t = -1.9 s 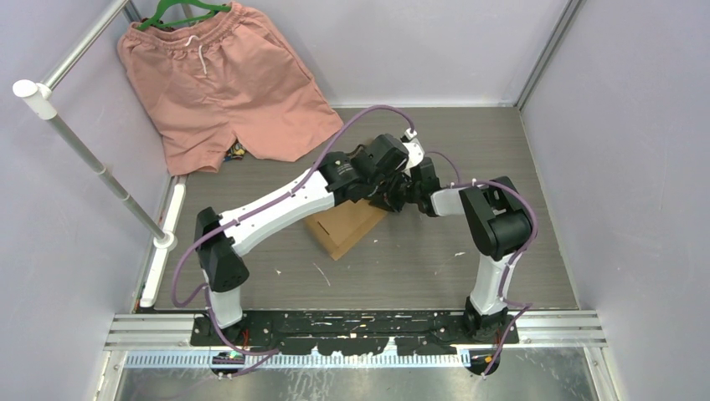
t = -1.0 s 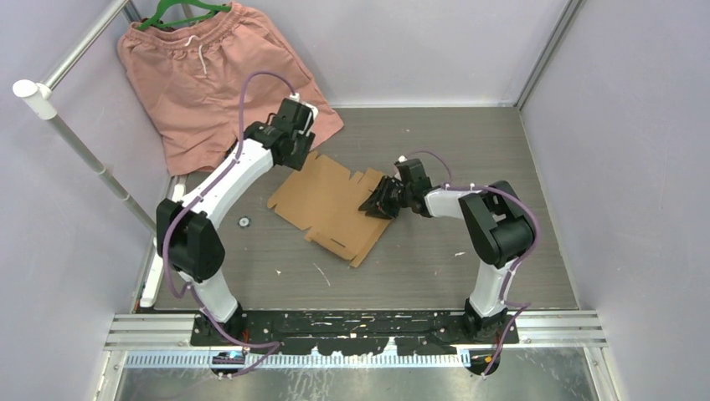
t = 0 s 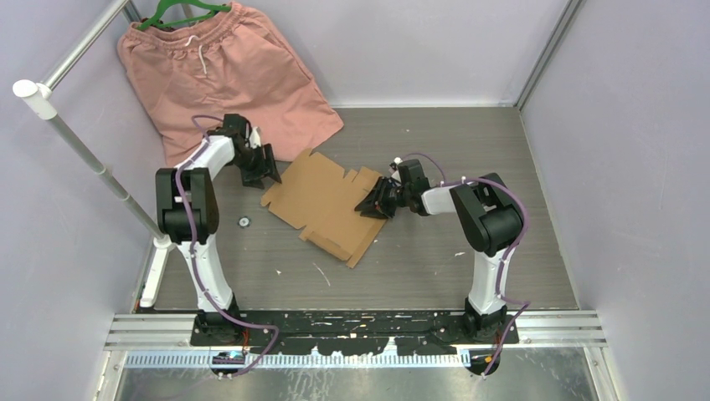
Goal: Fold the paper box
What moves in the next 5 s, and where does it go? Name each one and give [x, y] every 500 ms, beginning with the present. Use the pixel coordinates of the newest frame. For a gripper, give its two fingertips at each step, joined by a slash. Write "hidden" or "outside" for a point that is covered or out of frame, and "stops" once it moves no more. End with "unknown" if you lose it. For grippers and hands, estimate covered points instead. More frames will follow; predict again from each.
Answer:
brown cardboard box: [327, 206] [327, 206] [327, 205] [327, 202] [327, 201] [329, 201] [329, 200] [327, 192] [325, 184] [327, 183] [333, 186]
robot's left gripper: [265, 187]/[281, 181] [271, 188]/[284, 179] [279, 187]/[290, 178] [281, 177]/[291, 169] [284, 174]/[294, 166] [300, 183]/[310, 180] [300, 183]/[301, 183] [298, 164]/[299, 164] [301, 157]/[302, 157] [312, 153]/[313, 154] [326, 157]/[327, 158]
robot's right gripper: [356, 210]/[361, 215] [356, 210]/[361, 215] [355, 210]/[361, 215] [355, 210]/[361, 215] [355, 210]/[360, 214] [355, 209]/[360, 214] [354, 209]/[360, 213] [354, 207]/[361, 213] [357, 208]/[363, 214] [355, 200]/[359, 205] [348, 186]/[350, 189]

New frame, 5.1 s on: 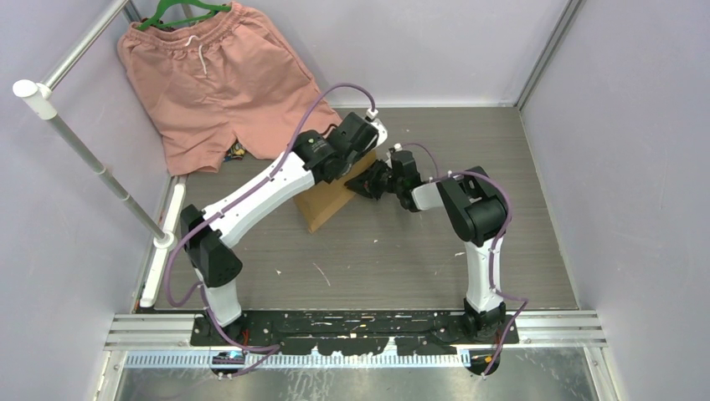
robot's left gripper: [329, 157]/[330, 158] [333, 160]/[334, 162] [336, 166]/[337, 168] [340, 168]/[340, 170] [341, 170]/[342, 171] [345, 174]/[346, 176] [347, 176]/[348, 177] [347, 176]/[348, 178] [348, 179]/[349, 180] [345, 178]/[346, 180] [326, 167]/[328, 169]
robot's right gripper: [346, 184]/[347, 187] [348, 192]/[349, 194] [349, 193]/[350, 194] [341, 184]/[342, 185] [338, 179]/[338, 180] [342, 176]/[343, 178] [350, 178]/[351, 181] [368, 163]/[369, 166] [379, 159]/[380, 162] [378, 156]/[378, 159] [376, 171]/[380, 177]

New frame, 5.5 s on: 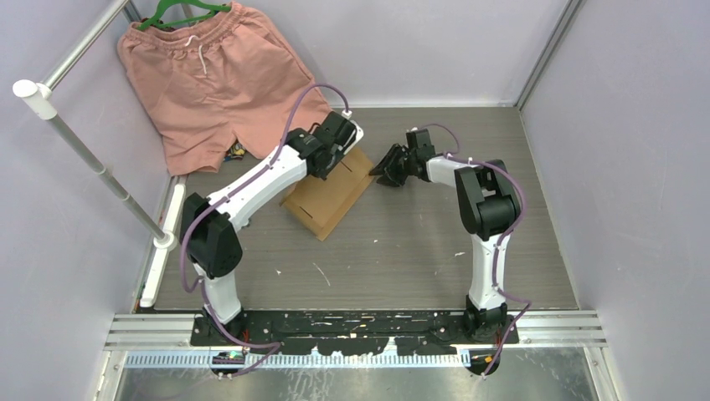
brown cardboard box: [328, 189] [329, 194] [329, 197] [330, 198] [333, 200] [332, 201] [332, 204] [339, 217] [341, 224] [342, 223] [348, 230]
robot's left gripper: [313, 166]/[314, 167] [309, 180]/[311, 182] [311, 181]/[313, 182] [314, 182]/[316, 184] [319, 183]/[320, 185] [320, 185]/[322, 186] [318, 186]/[320, 187] [326, 196]/[328, 197] stops
robot's right gripper: [370, 175]/[377, 181] [371, 176]/[379, 181] [371, 180]/[376, 182] [373, 186]/[376, 187] [379, 194]/[386, 195] [376, 196]/[385, 197] [375, 191]/[382, 191] [387, 216]/[393, 215] [387, 219]/[397, 216] [381, 211]/[400, 208] [387, 203]/[406, 203]

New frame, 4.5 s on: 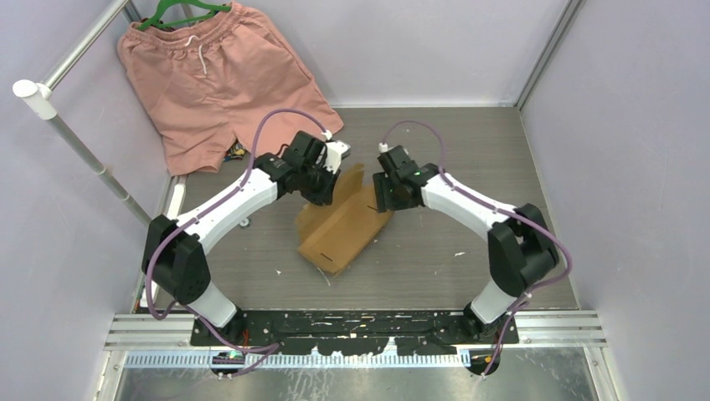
brown cardboard box: [342, 223] [348, 230] [355, 237] [362, 243] [368, 248] [371, 252] [374, 254] [376, 254] [374, 253] [368, 247] [362, 241]
robot's left gripper: [330, 200]/[332, 201] [329, 197]/[331, 198] [331, 199]/[333, 201] [328, 198]/[335, 202] [329, 202]/[336, 206] [331, 206]/[338, 209] [335, 215]/[342, 218] [336, 224]/[345, 226] [342, 222]/[342, 222] [339, 216]/[340, 216] [346, 193]/[346, 193]
robot's right gripper: [382, 209]/[400, 206] [387, 203]/[406, 203] [396, 212]/[416, 213] [396, 220]/[415, 222] [389, 223]/[405, 224] [384, 220]/[399, 223] [380, 217]/[394, 220] [378, 215]/[392, 219] [377, 214]/[391, 218] [376, 208]/[388, 211] [376, 200]/[386, 201]

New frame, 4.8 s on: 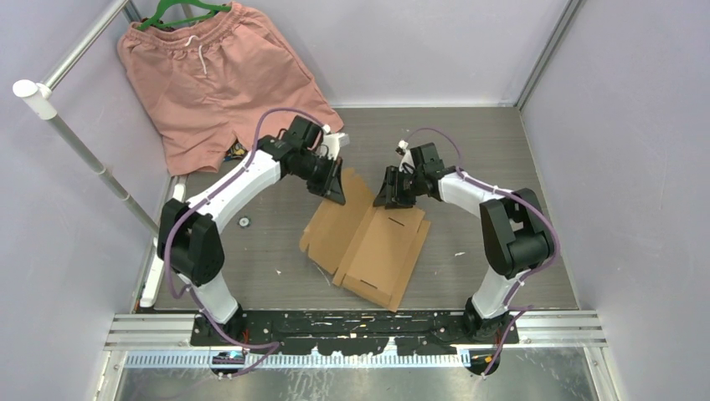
brown cardboard box: [364, 241] [359, 239] [355, 236] [351, 234] [343, 228] [342, 228] [342, 228] [340, 230] [339, 230] [341, 228] [344, 227]
robot's left gripper: [343, 201]/[344, 202] [340, 184]/[341, 184] [337, 190]/[338, 190] [337, 190]/[338, 191] [333, 183]/[334, 184] stops
robot's right gripper: [374, 205]/[385, 207] [382, 191]/[392, 188] [383, 190]/[393, 186] [376, 187]/[385, 182] [378, 195]/[385, 191] [377, 198]/[382, 195] [375, 197]/[379, 194] [372, 202]/[375, 200] [364, 206]/[366, 204] [370, 206]/[373, 204] [374, 205]/[378, 202]

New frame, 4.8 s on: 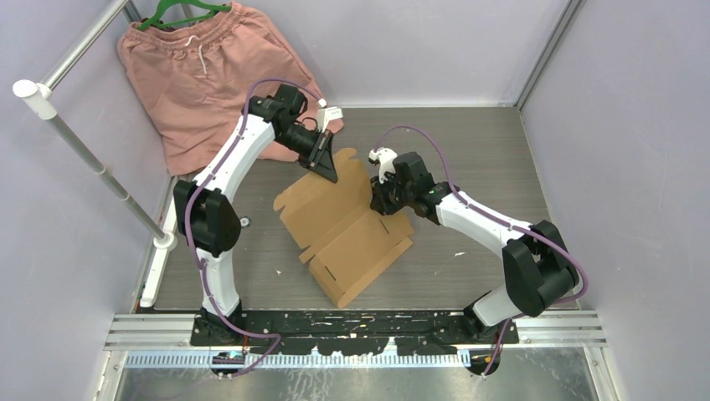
robot's left gripper: [336, 179]/[337, 179] [336, 179]/[337, 179] [337, 181]/[338, 181] [339, 183]/[340, 183] [338, 183]/[339, 183] [334, 185]/[335, 185] [330, 188]/[331, 188] [317, 179]/[318, 179] [315, 185]/[316, 184] stops
robot's right gripper: [372, 206]/[376, 203] [376, 203]/[380, 201] [375, 204]/[379, 201] [367, 207]/[369, 205] [362, 211]/[368, 207] [352, 217]/[360, 212] [356, 222]/[364, 218] [396, 216]/[407, 215] [399, 232]/[413, 233] [391, 228]/[405, 229] [394, 226]/[401, 227]

